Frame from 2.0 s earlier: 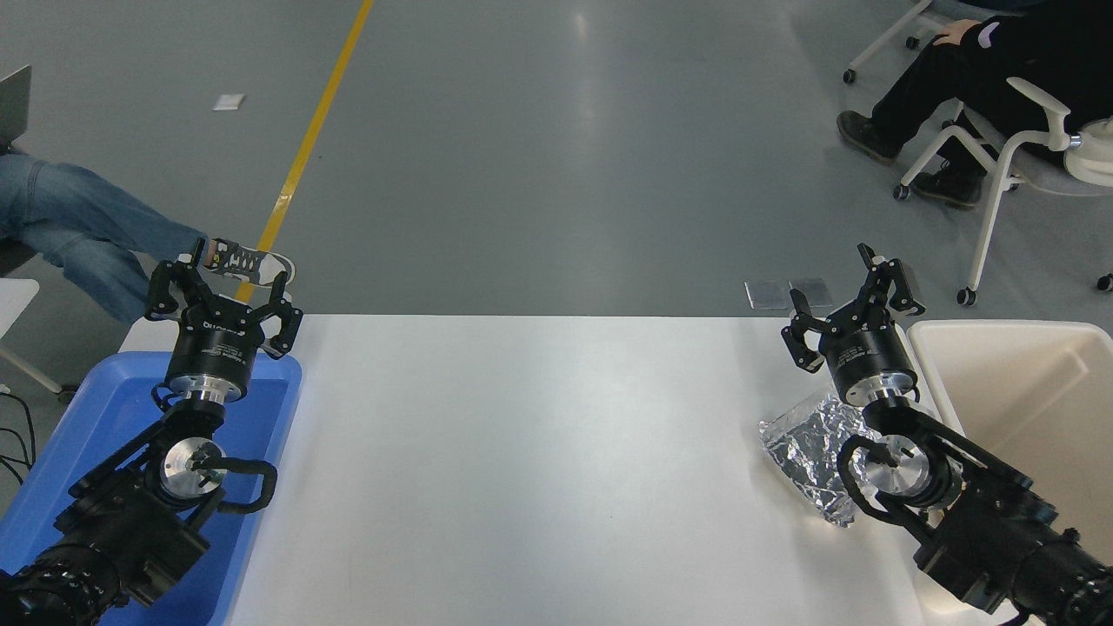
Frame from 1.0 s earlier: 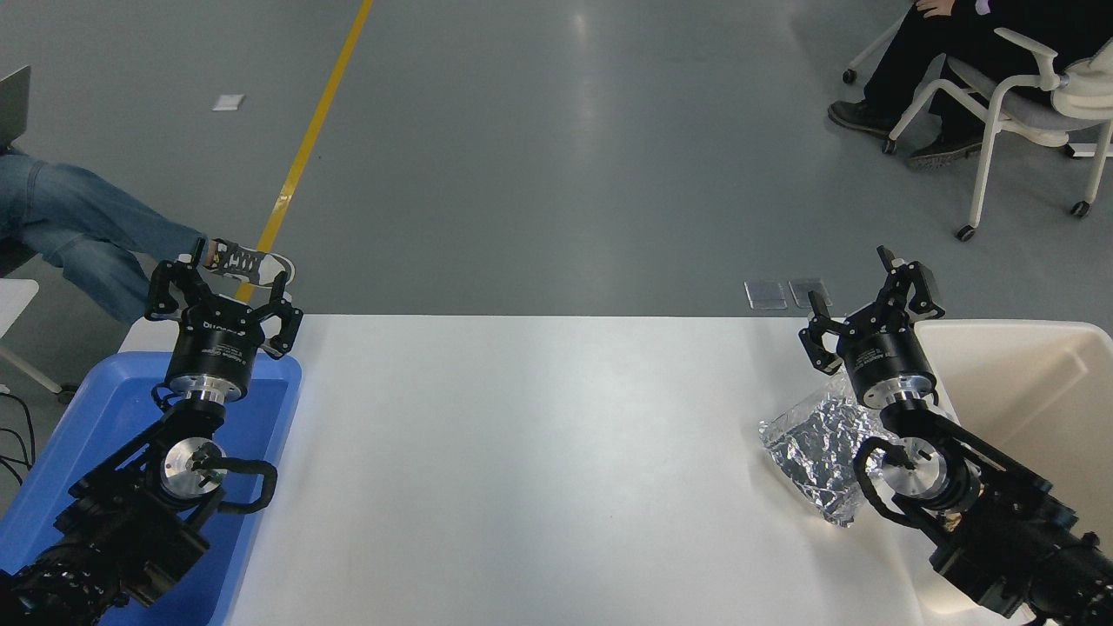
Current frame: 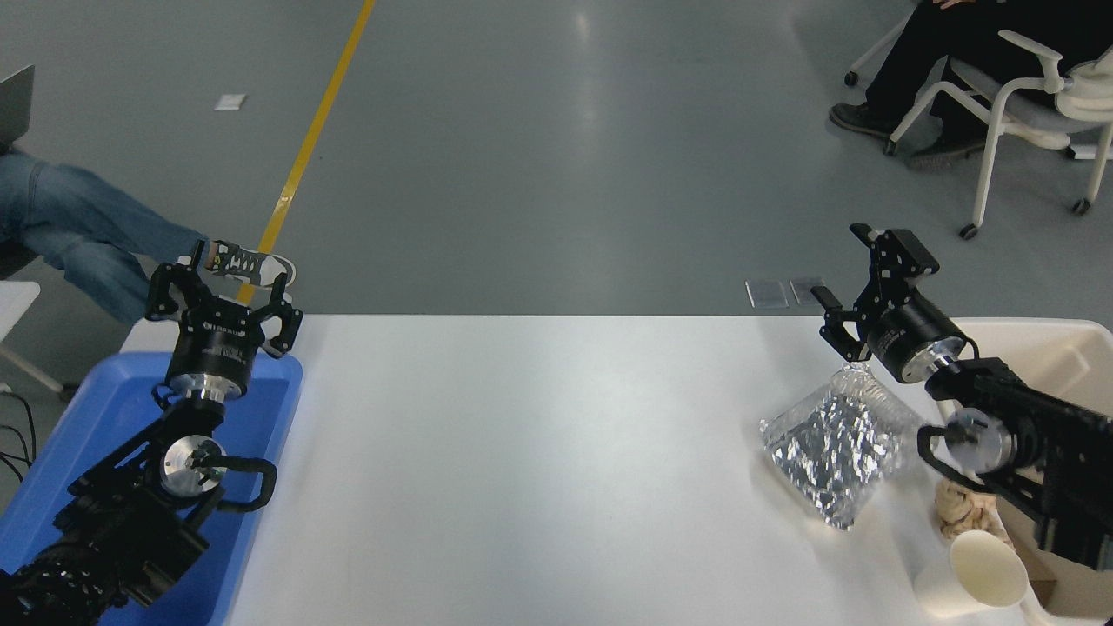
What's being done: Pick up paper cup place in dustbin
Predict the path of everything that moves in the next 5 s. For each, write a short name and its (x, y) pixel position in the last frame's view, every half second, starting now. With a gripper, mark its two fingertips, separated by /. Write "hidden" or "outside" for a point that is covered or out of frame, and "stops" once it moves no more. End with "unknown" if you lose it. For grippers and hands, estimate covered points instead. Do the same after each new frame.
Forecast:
white paper cup: (970, 572) (970, 572) (970, 572) (970, 572) (970, 572) (970, 572) (970, 572) (970, 572) (970, 572) (969, 568) (964, 551)
robot's right gripper: (846, 230)/(814, 289) (841, 264)/(869, 318) (816, 264)/(872, 316) (932, 306)/(1041, 327) (1007, 256)/outside (1029, 328)/outside (1044, 493)/outside (1019, 540)/outside (1006, 566)/(1082, 598) (1011, 589)/(1011, 589) (997, 585)/(997, 585)

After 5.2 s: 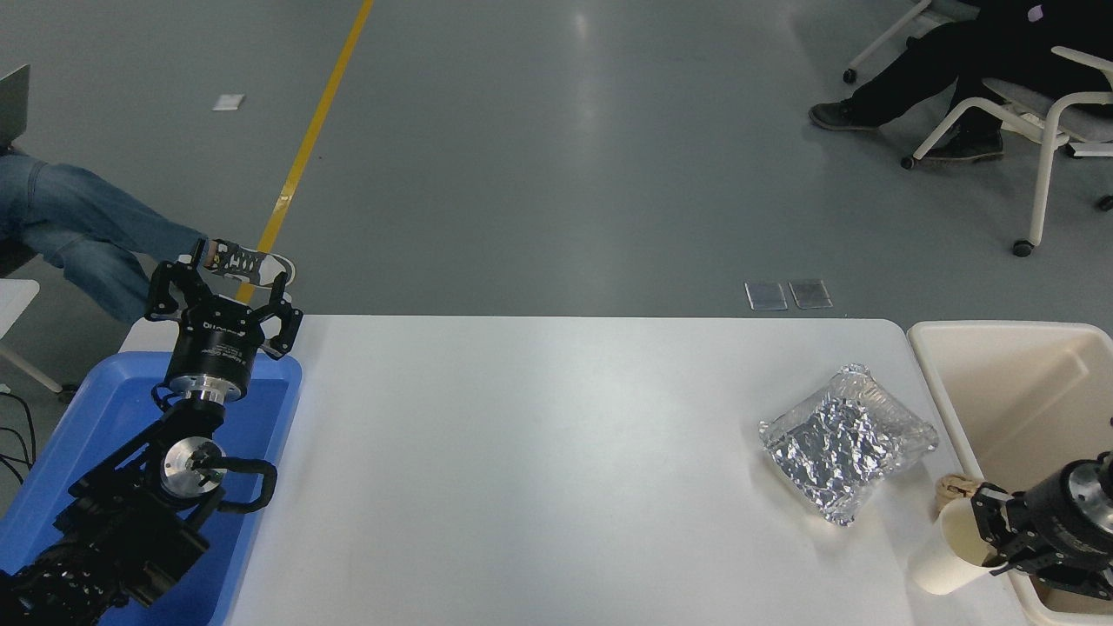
white paper cup: (962, 544) (953, 444) (998, 304) (1046, 263) (1094, 314) (1111, 386) (1111, 418) (1111, 434) (1110, 445) hidden hidden
robot's right gripper: (998, 571)/(998, 571) (996, 457)/(996, 457) (1032, 321)/(1032, 321) (1096, 272)/(1096, 272) outside outside outside outside outside outside (1082, 383)/outside

